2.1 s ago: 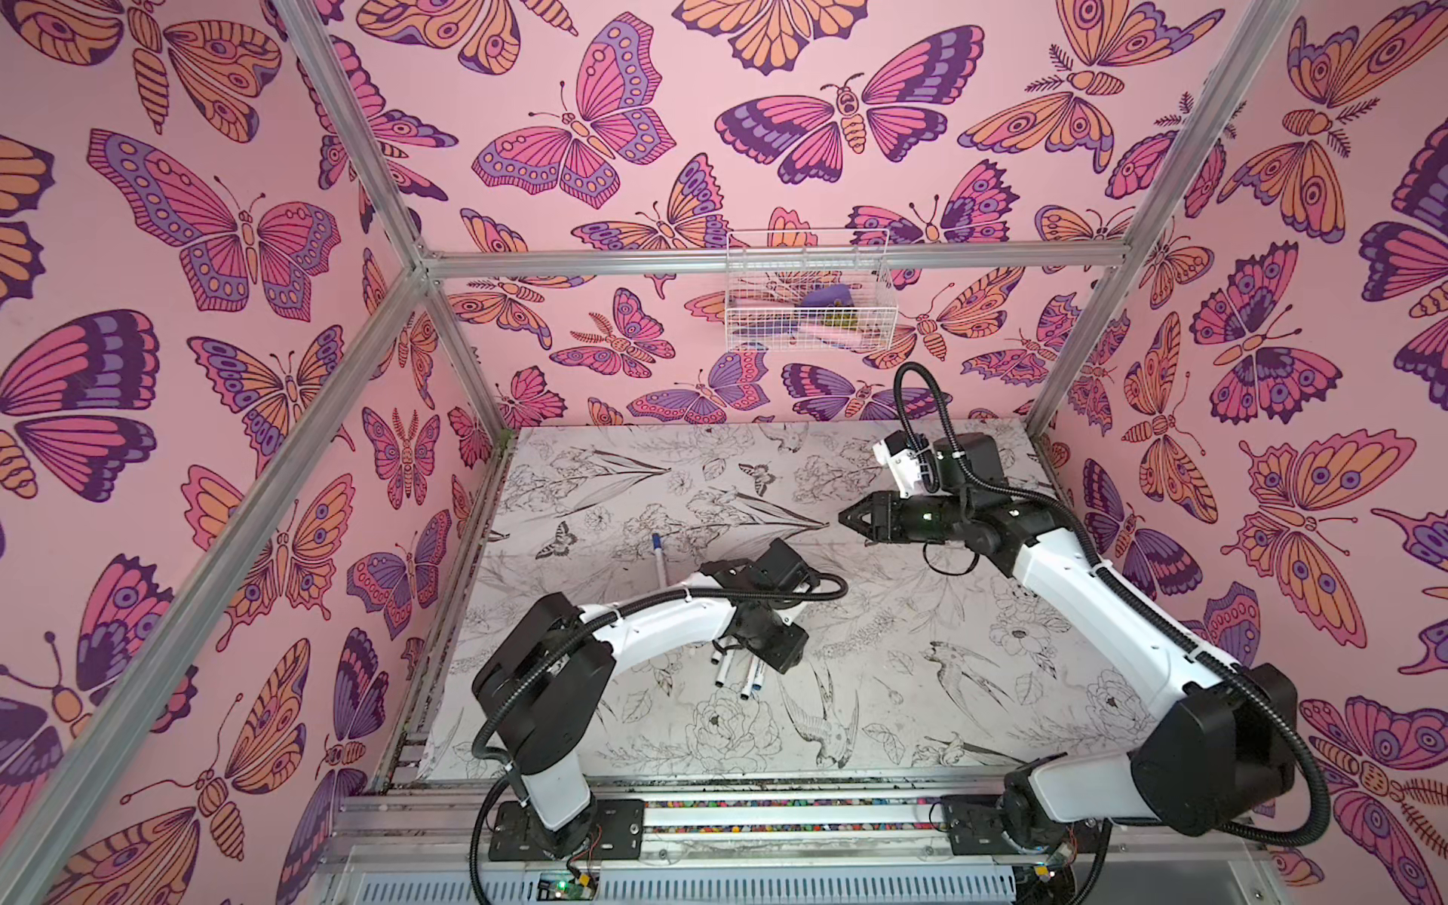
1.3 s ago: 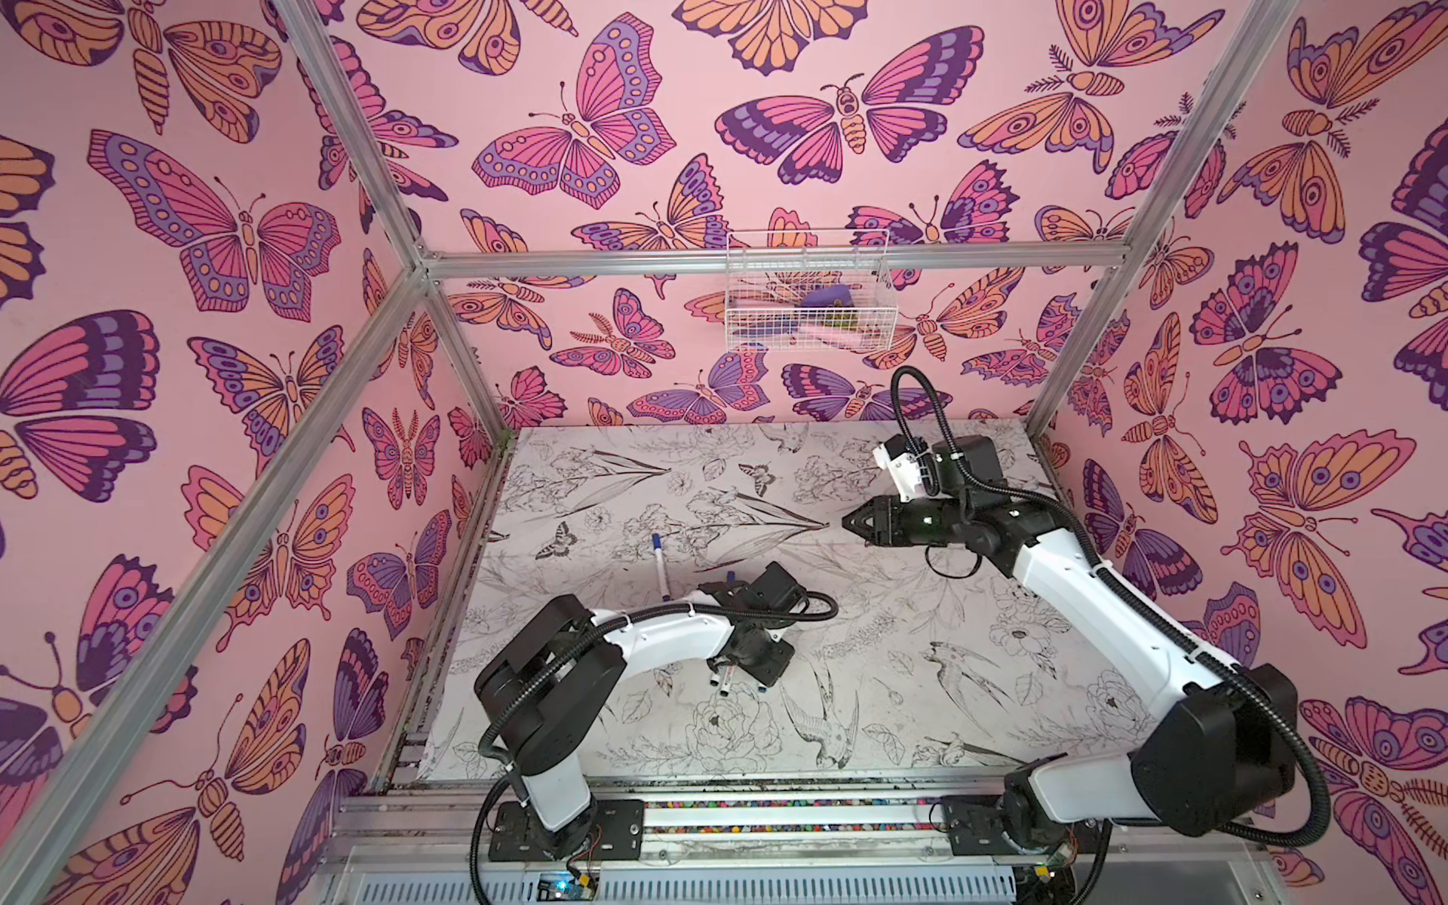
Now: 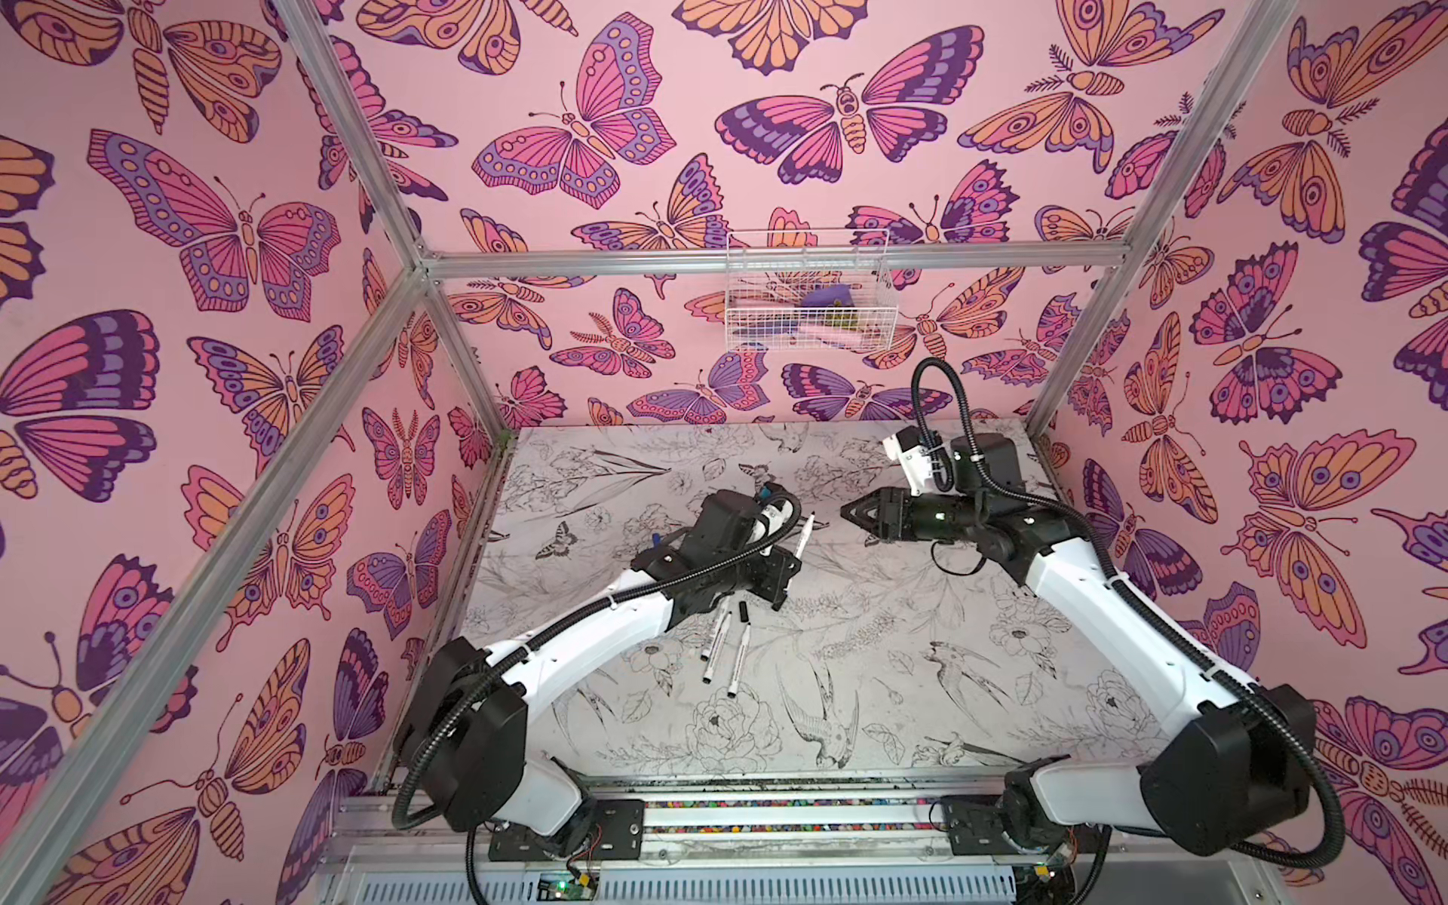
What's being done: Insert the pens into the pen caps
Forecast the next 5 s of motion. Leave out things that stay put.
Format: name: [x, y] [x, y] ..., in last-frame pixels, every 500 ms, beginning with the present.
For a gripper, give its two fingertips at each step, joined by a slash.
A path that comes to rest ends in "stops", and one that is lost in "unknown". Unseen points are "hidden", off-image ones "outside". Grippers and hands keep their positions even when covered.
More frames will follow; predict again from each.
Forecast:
white pen with blue tip: [796, 554] [801, 559] [800, 560] [797, 561] [793, 560] [786, 559] [750, 557] [680, 559] [664, 569] stops
left gripper: [783, 568]/[799, 572] [790, 570]/[806, 575] [790, 569]/[806, 573] [791, 567]/[808, 570] [788, 565]/[806, 567] [782, 564]/[800, 566] [746, 568]/[764, 570] [676, 570]/[694, 570] [661, 580]/[680, 580] stops
right gripper: [842, 509]/[842, 516] [806, 520]/[806, 529] [801, 522]/[801, 531] [797, 525]/[797, 534] [794, 526]/[794, 535] [790, 527]/[790, 536] [779, 529]/[779, 539] [733, 550]/[735, 560] [721, 564]/[733, 568] [718, 577]/[733, 580] [720, 577]/[734, 579]

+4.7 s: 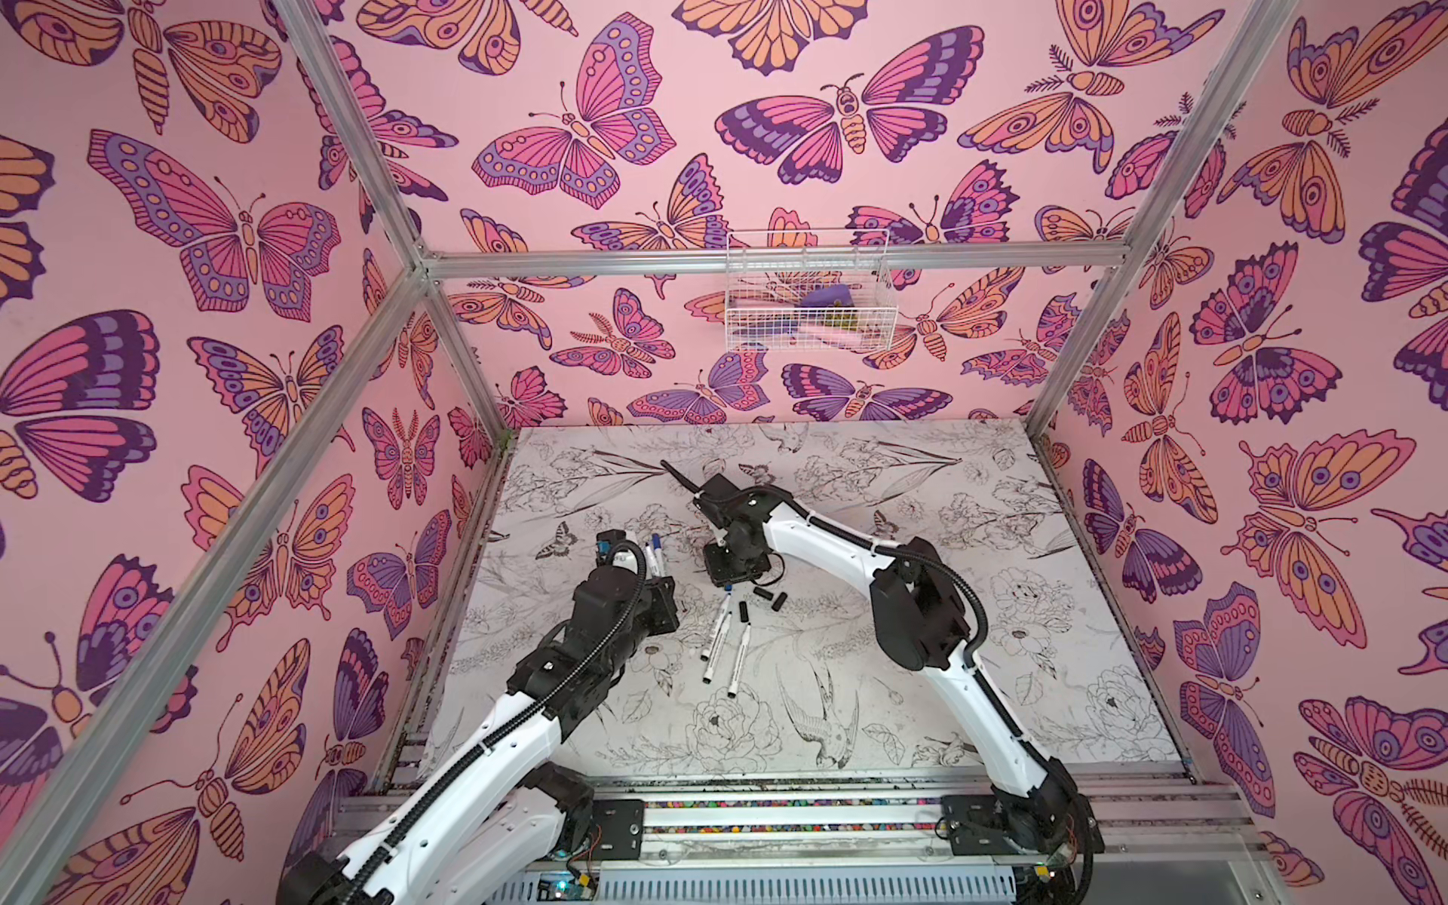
white pen with blue tip: [656, 577] [661, 579] [689, 575] [724, 570] [760, 565] [769, 563] [771, 561] [778, 551] [784, 540] stops
blue pen cap: [728, 581] hidden hidden hidden [776, 516] [776, 518] [776, 518] [781, 510] [787, 502] stops
left gripper: [652, 588]/[672, 588] [657, 590]/[677, 588] [684, 587]/[704, 586] [719, 583]/[738, 583] [753, 578]/[772, 580] [763, 577]/[781, 579] [763, 575]/[781, 577] [772, 561]/[790, 562] [778, 549]/[796, 549] stops
right gripper: [717, 581]/[733, 584] [721, 574]/[735, 577] [734, 556]/[745, 561] [750, 534]/[758, 542] [767, 513]/[770, 523] [771, 507]/[774, 520] [769, 509]/[772, 520] [776, 502]/[777, 514] [784, 495]/[784, 508] [791, 489]/[791, 505] [794, 487]/[794, 503]

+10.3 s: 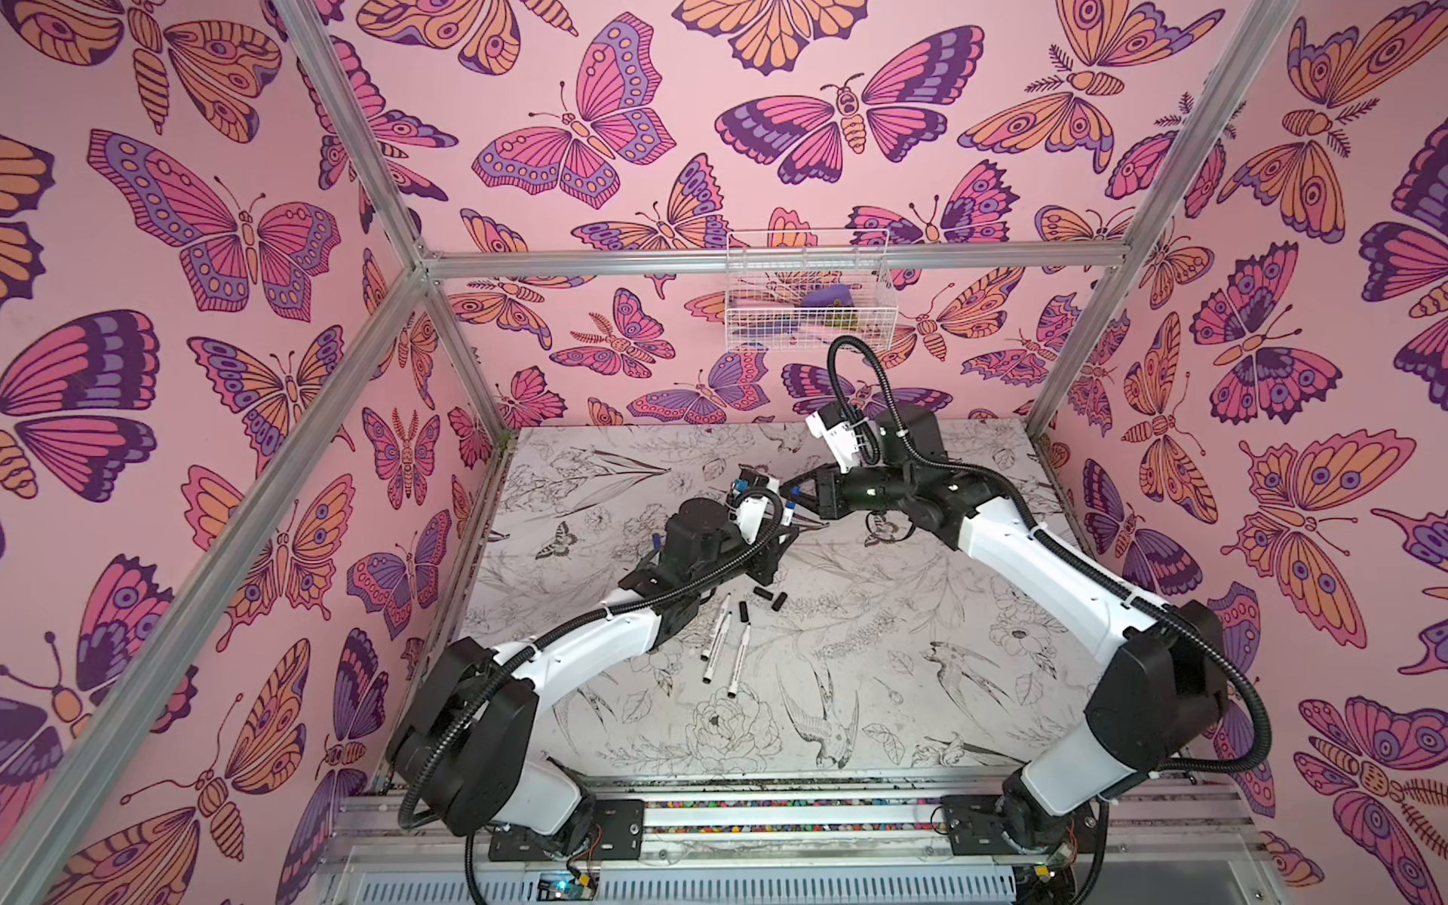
white pen with blue tip: [785, 520] [791, 537] [783, 553] [735, 566] [692, 577] [649, 588] [649, 588] [647, 575] [647, 575] [647, 575] hidden
blue pen cap: [792, 493] [798, 505] [786, 518] [734, 530] [689, 540] [645, 550] stops
white pen with black tip: [738, 661] [738, 661] [738, 661] [738, 661] [738, 661] [738, 661] [738, 661] [738, 661] hidden hidden [774, 554]
left gripper: [776, 532]/[794, 534] [784, 544]/[803, 545] [776, 559]/[795, 559] [728, 570]/[746, 569] [685, 579]/[702, 576] [642, 588]/[658, 584] [649, 585]/[667, 580] [713, 646]/[732, 650] [733, 677]/[753, 686] [740, 681]/[760, 690] [765, 570]/[781, 572]
right gripper: [783, 484]/[787, 498] [793, 495]/[796, 512] [810, 500]/[813, 514] [821, 496]/[825, 505] [823, 497]/[826, 506] [826, 498]/[828, 507] [826, 500]/[828, 507] [828, 503]/[830, 512] [830, 505]/[831, 514] [833, 507]/[833, 516] [792, 534]/[794, 543]

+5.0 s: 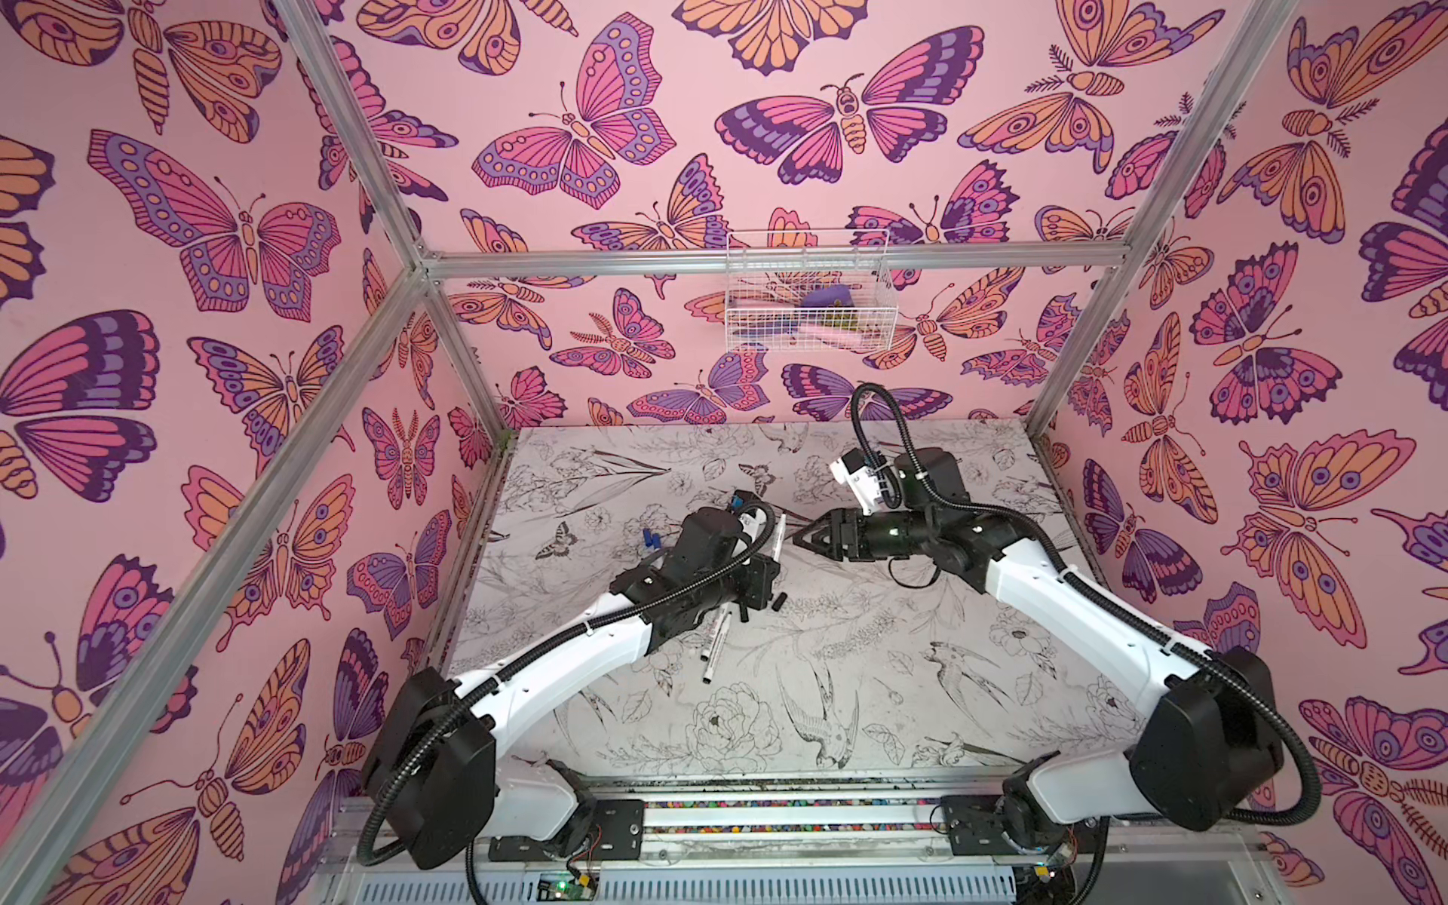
left gripper: [765, 570]/[781, 572] [767, 575]/[783, 577] [771, 574]/[787, 576] [775, 572]/[790, 574] [764, 573]/[780, 575] [704, 595]/[720, 593] [695, 598]/[710, 595] [687, 602]/[703, 600] [686, 602]/[702, 600] [688, 602]/[704, 600] [709, 595]/[726, 594]
right gripper: [792, 534]/[794, 543] [774, 532]/[776, 541] [767, 537]/[769, 546] [767, 538]/[769, 548] [769, 541]/[771, 553] [773, 566]/[778, 575] [764, 605]/[780, 608] [768, 602]/[783, 604] [770, 599]/[784, 602] [774, 593]/[787, 597] [792, 581]/[804, 586]

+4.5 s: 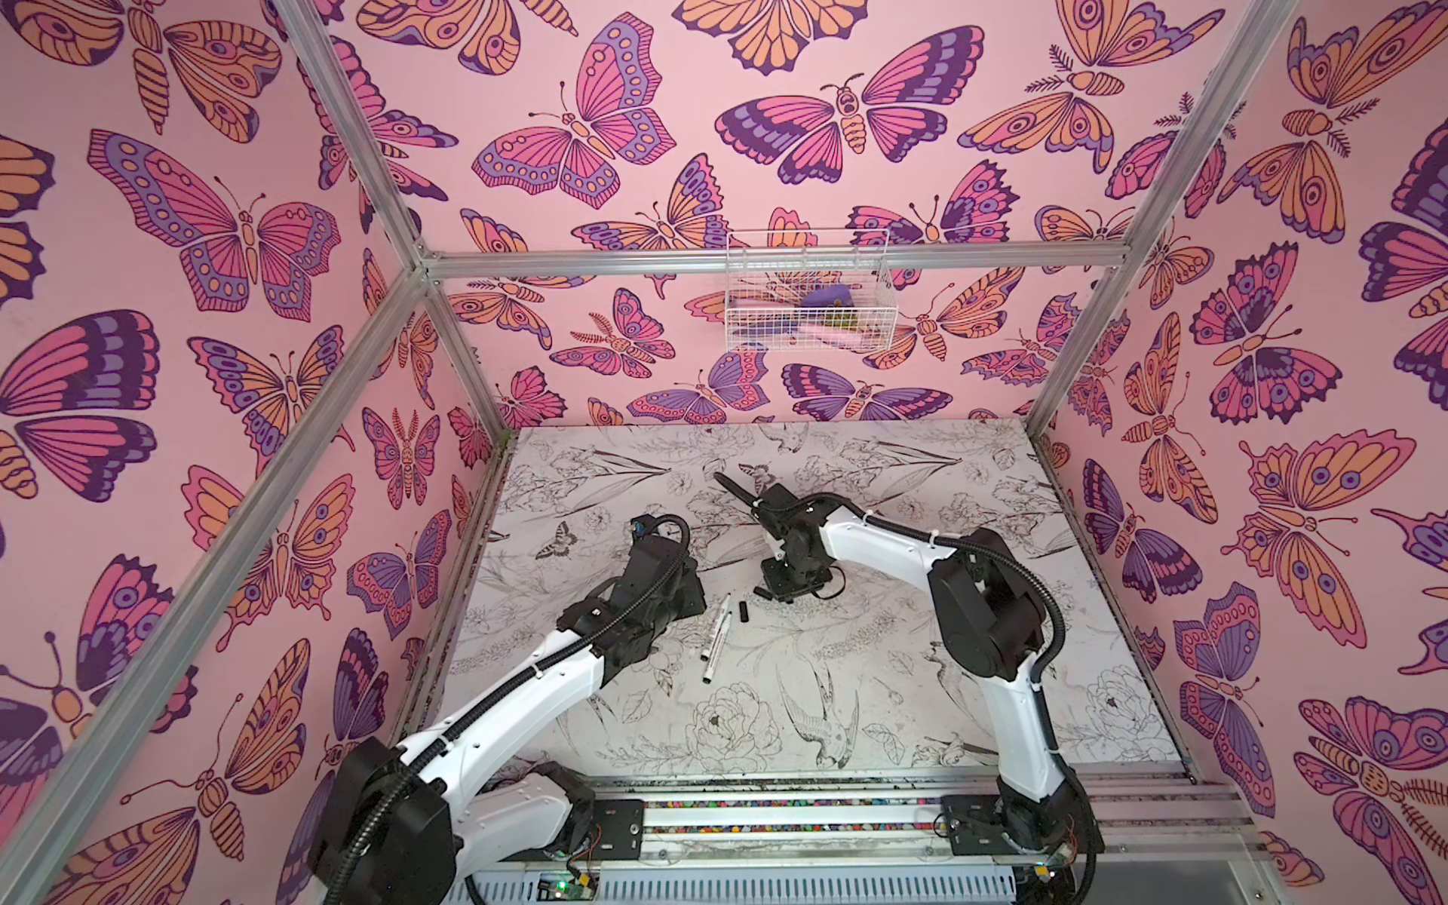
white pen with black tip: hidden hidden [748, 577] [792, 581] [792, 581] [792, 581] [793, 572] [794, 556] [794, 538] [789, 524] [787, 511]
black pen cap: [783, 595] hidden hidden [808, 532] [808, 530] [805, 531] [802, 526] [801, 517] [801, 499] [798, 485] [796, 473]
left gripper: [688, 602]/[704, 600] [709, 595]/[726, 594] [740, 592]/[758, 593] [783, 595]/[801, 600] [783, 595]/[801, 600] [783, 595]/[801, 600] [784, 586]/[803, 589] [787, 570]/[807, 572] [787, 548]/[807, 550] [781, 533]/[800, 535] [778, 525]/[794, 527]
right gripper: [774, 593]/[787, 597] [792, 581]/[804, 586] [803, 560]/[812, 566] [803, 525]/[805, 536] [803, 523]/[804, 535] [799, 525]/[801, 537] [796, 520]/[798, 532] [796, 508]/[797, 522] [800, 490]/[800, 504] [797, 492]/[798, 508] [794, 505]/[796, 520]

